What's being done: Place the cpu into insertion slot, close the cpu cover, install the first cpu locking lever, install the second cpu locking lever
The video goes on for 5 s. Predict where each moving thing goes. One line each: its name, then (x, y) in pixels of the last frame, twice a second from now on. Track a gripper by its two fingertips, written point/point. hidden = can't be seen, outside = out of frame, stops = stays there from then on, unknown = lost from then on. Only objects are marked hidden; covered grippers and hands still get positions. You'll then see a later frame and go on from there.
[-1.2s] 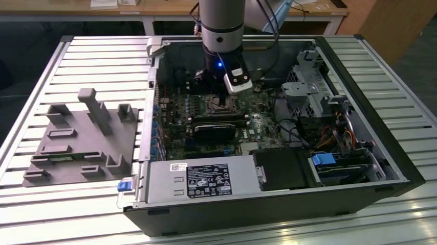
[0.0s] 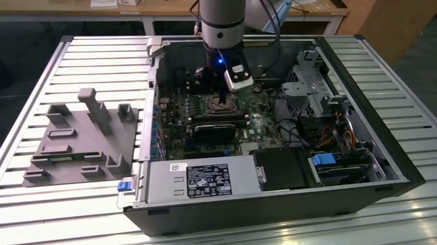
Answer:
gripper: (223, 104)/(223, 104) (223, 105)/(223, 105) (224, 107)/(223, 107) (224, 108)/(224, 108) (223, 108)/(223, 108) (222, 108)/(222, 108) (221, 109)/(221, 109) (220, 110)/(220, 110) stops

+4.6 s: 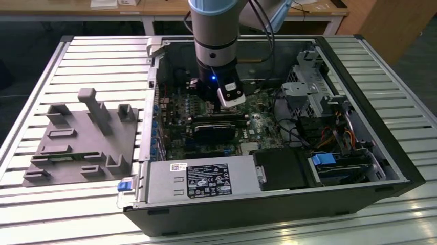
gripper: (218, 112)/(218, 112) (217, 111)/(217, 111) (217, 113)/(216, 113) (215, 113)/(215, 113) (214, 115)/(214, 115) (213, 115)/(213, 115) (211, 116)/(211, 116) stops

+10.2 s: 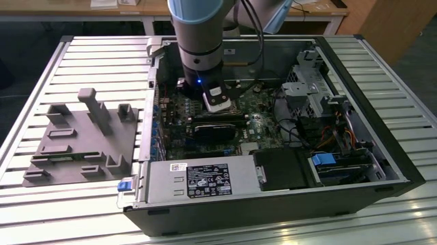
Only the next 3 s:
gripper: (207, 110)/(207, 110) (213, 109)/(213, 109) (219, 109)/(219, 109) (222, 109)/(222, 109) (223, 108)/(223, 108) (223, 105)/(223, 105) (223, 102)/(222, 102)

